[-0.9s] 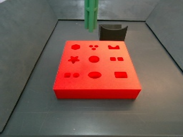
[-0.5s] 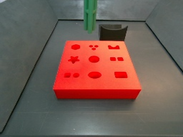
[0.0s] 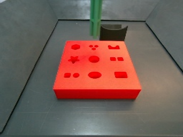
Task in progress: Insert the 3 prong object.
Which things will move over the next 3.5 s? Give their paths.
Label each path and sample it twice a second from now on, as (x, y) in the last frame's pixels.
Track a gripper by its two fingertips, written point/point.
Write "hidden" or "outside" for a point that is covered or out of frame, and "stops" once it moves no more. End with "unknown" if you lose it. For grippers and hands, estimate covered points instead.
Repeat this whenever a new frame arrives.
green three-prong peg: (96, 10) (96, 14) (96, 17) (95, 20) (93, 23) (94, 24) (95, 25) (94, 25)
robot gripper: outside outside (89, 8)/(105, 8) (87, 10)/(104, 10) (86, 12)/(102, 12) (87, 14)/(103, 13) (87, 15)/(103, 15) (87, 15)/(103, 15)

